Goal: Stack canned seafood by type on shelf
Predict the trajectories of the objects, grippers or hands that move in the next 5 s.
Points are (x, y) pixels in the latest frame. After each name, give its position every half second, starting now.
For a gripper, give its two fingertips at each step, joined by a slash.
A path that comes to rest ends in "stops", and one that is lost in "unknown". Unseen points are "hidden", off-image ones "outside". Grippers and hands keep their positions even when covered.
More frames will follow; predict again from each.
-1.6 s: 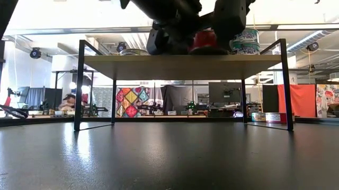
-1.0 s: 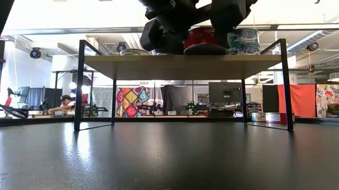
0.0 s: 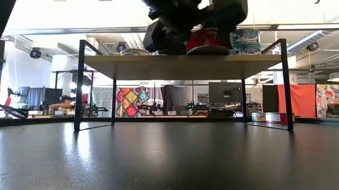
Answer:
red albacore tuna can: (208, 43) (203, 42) (200, 42) (201, 41) (203, 40) (204, 43) (207, 43) (202, 42) (206, 43) (209, 44) (215, 44)
left gripper: (187, 53)/(231, 49) (182, 53)/(226, 49) (179, 53)/(223, 49) (180, 53)/(224, 47) (182, 53)/(227, 44) (184, 54)/(227, 50) (186, 54)/(231, 50) (181, 54)/(225, 50) (185, 54)/(228, 51) (189, 55)/(231, 50) (194, 54)/(236, 50)

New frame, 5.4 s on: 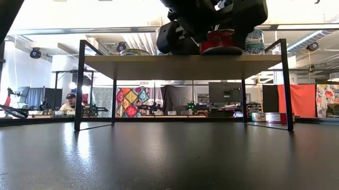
red albacore tuna can: (221, 43) (219, 44) (217, 44) (213, 44) (211, 45) (209, 45) (209, 46) (209, 47) (210, 48) stops
left gripper: (200, 54)/(244, 50) (198, 54)/(242, 51) (195, 53)/(239, 52) (191, 52)/(235, 51) (189, 52)/(233, 51) (188, 53)/(231, 52) (188, 55)/(230, 53) (188, 55)/(230, 54) (190, 56)/(231, 55) (190, 56)/(228, 57) (186, 56)/(225, 55)

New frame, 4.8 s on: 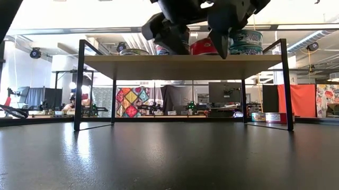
pink and blue salmon can: (173, 35) (173, 35) (173, 35) (173, 35) (173, 35) (173, 34) (172, 30) (171, 30) stops
left gripper: (189, 56)/(225, 59) (182, 56)/(225, 48) (183, 58)/(215, 48) (185, 61)/(203, 50) (160, 43)/(164, 40) (121, 14)/(125, 11) (102, 18)/(107, 16) (101, 14)/(106, 12) (100, 10)/(104, 8) (94, 6)/(99, 3) outside
right gripper: (206, 39)/(211, 39) (204, 32)/(208, 33) (202, 29)/(206, 30) (200, 27)/(203, 28) (188, 28)/(192, 29) (189, 41)/(194, 41) (196, 40)/(200, 41) (199, 42)/(203, 42) (202, 43)/(206, 43) (204, 28)/(207, 29) (217, 25)/(221, 26)

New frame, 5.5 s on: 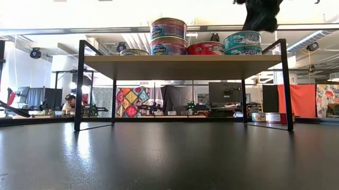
red albacore tuna can: (280, 118) (280, 118) (280, 118) (280, 118) (280, 118) (280, 118) (284, 118) (300, 119) (318, 121) (335, 124) hidden
teal skipjack tuna can: (243, 40) (245, 37) (245, 37) (245, 37) (245, 37) (245, 37) (245, 37) (245, 37) (245, 37) (242, 33) (242, 33)
right gripper: (240, 35)/(245, 36) (237, 22)/(240, 24) (271, 16)/(274, 18) (275, 34)/(278, 36) (276, 73)/(280, 75) (274, 100)/(278, 103) (280, 112)/(284, 113) (299, 112)/(303, 113) (319, 113)/(325, 114) (338, 112)/(338, 113) outside

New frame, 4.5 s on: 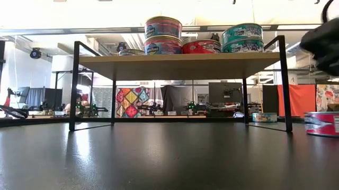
red albacore tuna can: (335, 124) hidden (307, 142) (307, 142) (256, 138) (170, 132) (153, 130) (173, 130) (193, 130) (193, 130) (197, 130)
left gripper: outside outside outside outside outside (37, 62)/(65, 71) (7, 99)/(32, 96) outside outside (36, 146)/(98, 124) (108, 148)/(148, 131)
right gripper: (338, 112)/(338, 113) outside (316, 107)/(324, 108) outside outside (166, 52)/(180, 61) (125, 73)/(133, 78) outside outside outside (264, 149)/(276, 158)

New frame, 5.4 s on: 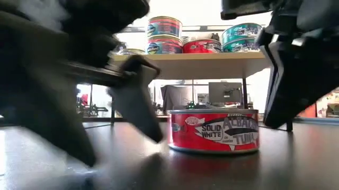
red albacore tuna can: (213, 131) (210, 131) (210, 131) (225, 132) (212, 132) (207, 133) (199, 134) (198, 134) (198, 134) (201, 133) (207, 131)
left gripper: (93, 164)/(159, 140) (155, 134)/(166, 120) (154, 145)/(177, 129) (204, 150)/(198, 133) (204, 151)/(183, 135) (195, 152)/(179, 135) (181, 153)/(173, 135) (166, 154)/(171, 134) (124, 146)/(155, 130) (157, 140)/(167, 134) (165, 141)/(172, 134)
right gripper: (265, 123)/(274, 128) (313, 121)/(325, 127) (291, 138)/(305, 147) (273, 140)/(282, 146) (282, 115)/(291, 120) outside (332, 119)/(338, 137) (292, 140)/(293, 165) (241, 142)/(225, 161) (207, 141)/(190, 152) (208, 140)/(191, 150)

